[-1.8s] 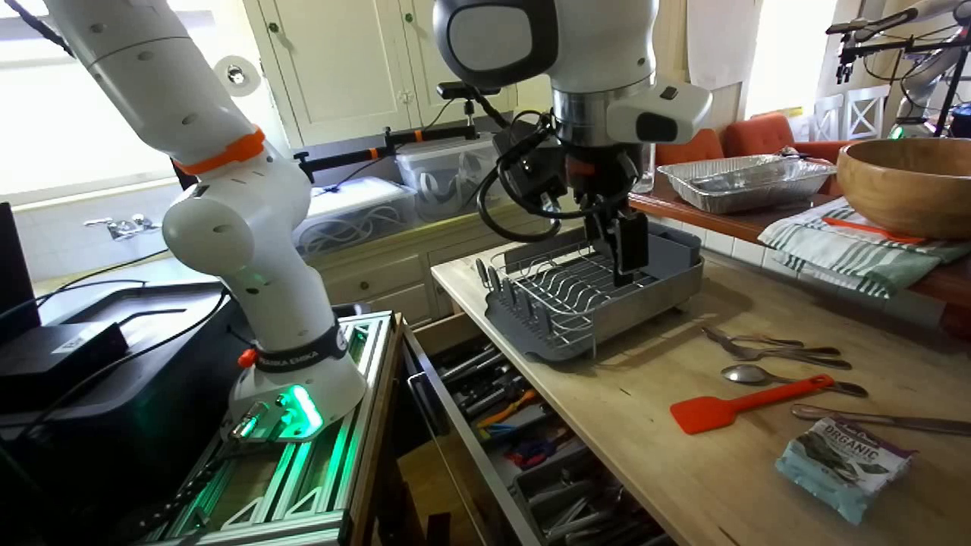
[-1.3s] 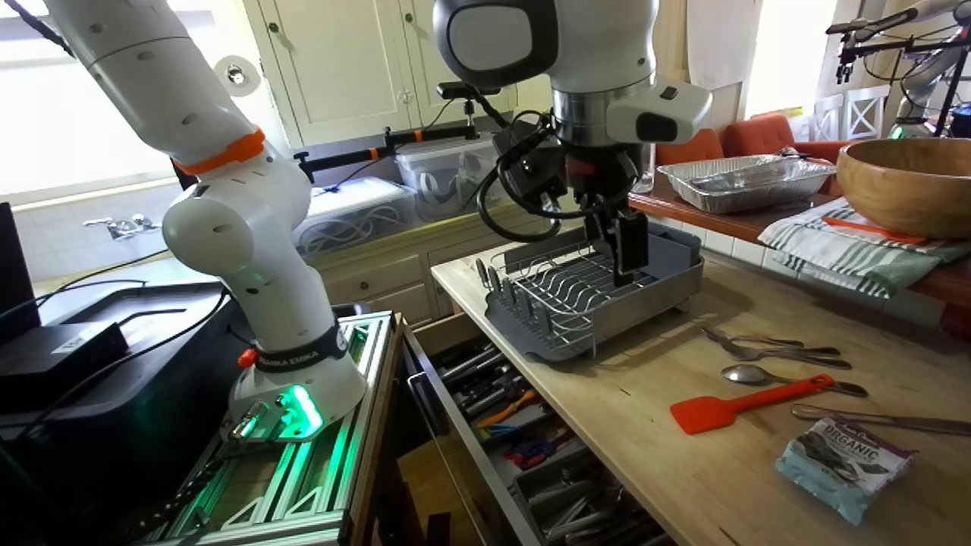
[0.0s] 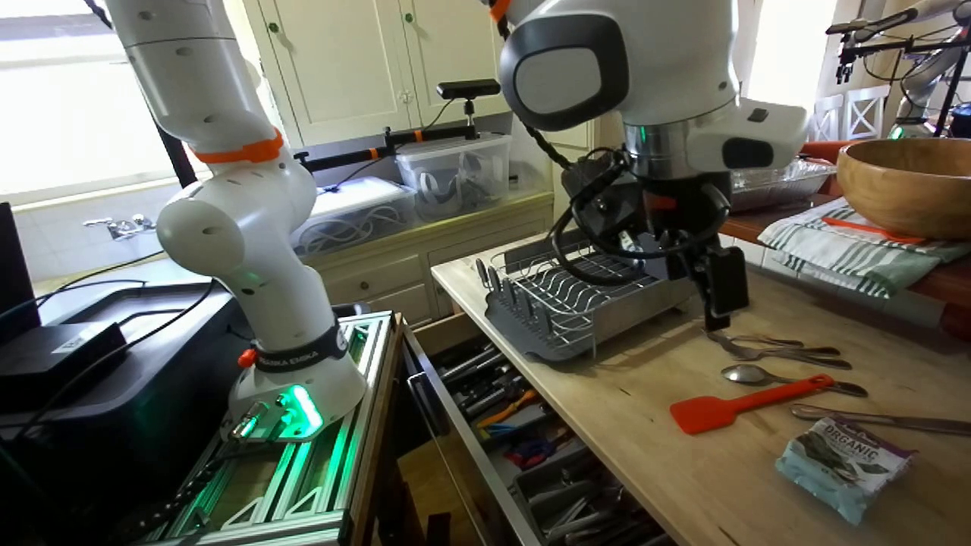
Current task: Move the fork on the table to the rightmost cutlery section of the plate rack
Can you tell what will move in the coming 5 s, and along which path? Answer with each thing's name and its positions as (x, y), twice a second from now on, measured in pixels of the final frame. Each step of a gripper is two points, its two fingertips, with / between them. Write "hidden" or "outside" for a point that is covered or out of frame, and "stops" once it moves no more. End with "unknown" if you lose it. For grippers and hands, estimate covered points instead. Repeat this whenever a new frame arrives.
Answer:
gripper: (715, 327)/(676, 281) (760, 328)/(718, 284) (772, 336)/(729, 291) (772, 335)/(730, 290) (796, 343)/(756, 297) (823, 350)/(780, 306) (806, 348)/(766, 308) (792, 355)/(756, 315) (783, 362)/(754, 329) (787, 367)/(758, 333) (779, 366)/(758, 340)

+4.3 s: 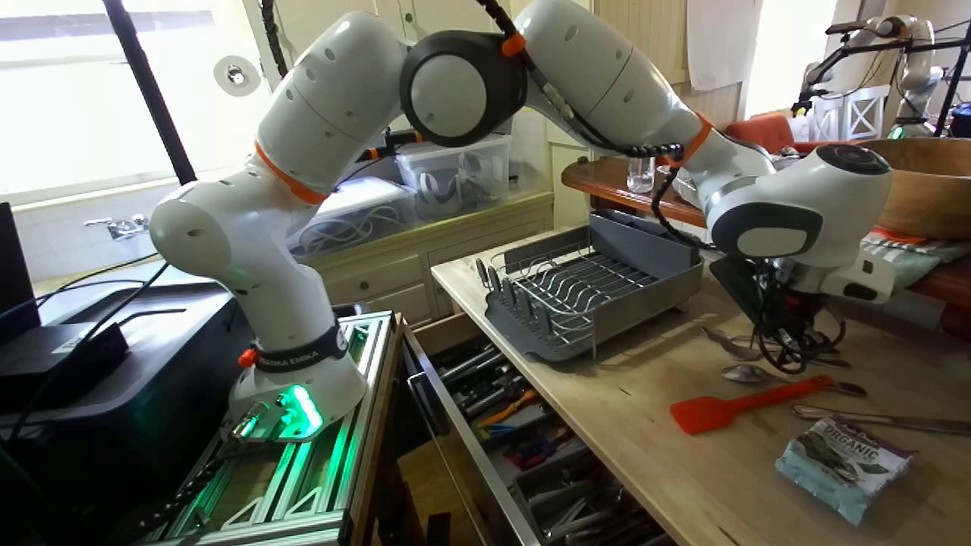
silver fork: (784, 356) (784, 356) (784, 356) (784, 356) (784, 356) (784, 356) (783, 355) (782, 352) (781, 352) (781, 344) (779, 327)
gripper: (782, 364)/(759, 336) (784, 368)/(756, 335) (769, 360)/(761, 350) (763, 353)/(763, 352) (777, 356)/(762, 339) (777, 368)/(748, 336) (769, 359)/(760, 349) (770, 353)/(766, 349) (768, 354)/(764, 350) (774, 346)/(770, 342) (778, 333)/(774, 329)

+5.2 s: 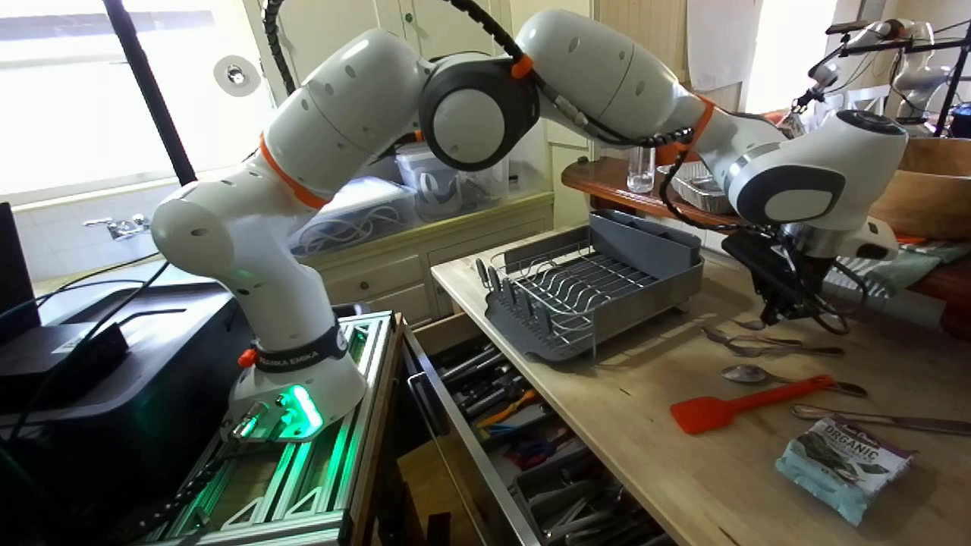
silver fork: (778, 320) (753, 297) (727, 273) (702, 258) (699, 249) (699, 242) (696, 236) (691, 234) (683, 238) stops
gripper: (771, 326)/(767, 322) (745, 301)/(740, 297) (723, 281)/(719, 278) (697, 266)/(692, 263) (699, 255)/(694, 251) (703, 248)/(698, 245) (704, 237)/(699, 235) (696, 236)/(691, 234) (687, 241)/(682, 239) (677, 252)/(672, 249) (677, 248)/(672, 246)

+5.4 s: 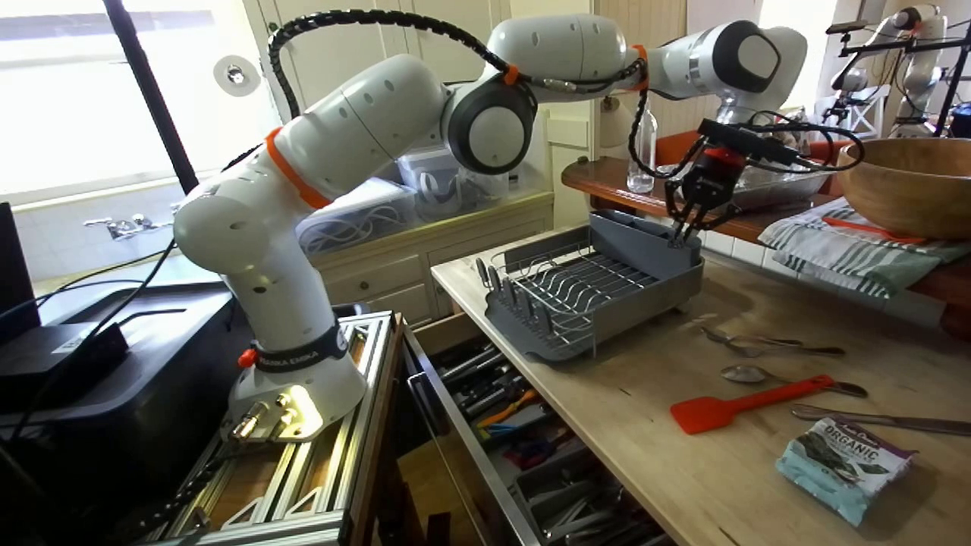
silver fork: (677, 241) (673, 246) (677, 240) (685, 238) (694, 241) stops
gripper: (679, 248)/(674, 246) (674, 252)/(669, 250) (681, 244)/(675, 242) (684, 242)/(679, 241) (695, 243)/(690, 242) (709, 242)/(703, 241) (704, 240)/(699, 240) (700, 239)/(695, 239) (704, 237)/(694, 237) (722, 221)/(688, 226) (728, 188)/(683, 199)

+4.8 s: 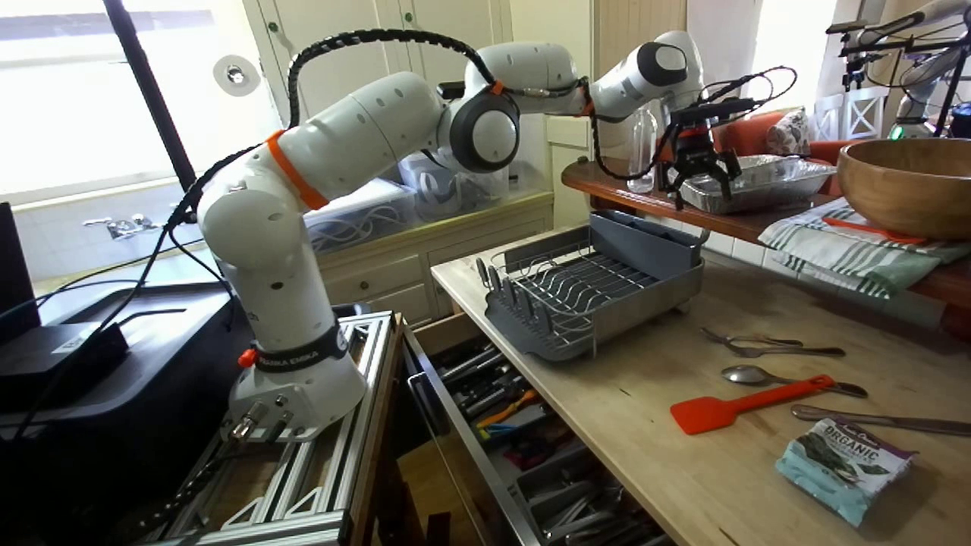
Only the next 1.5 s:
gripper: (728, 201)/(684, 210) (729, 169)/(682, 181) (745, 149)/(696, 161) (744, 149)/(695, 161)

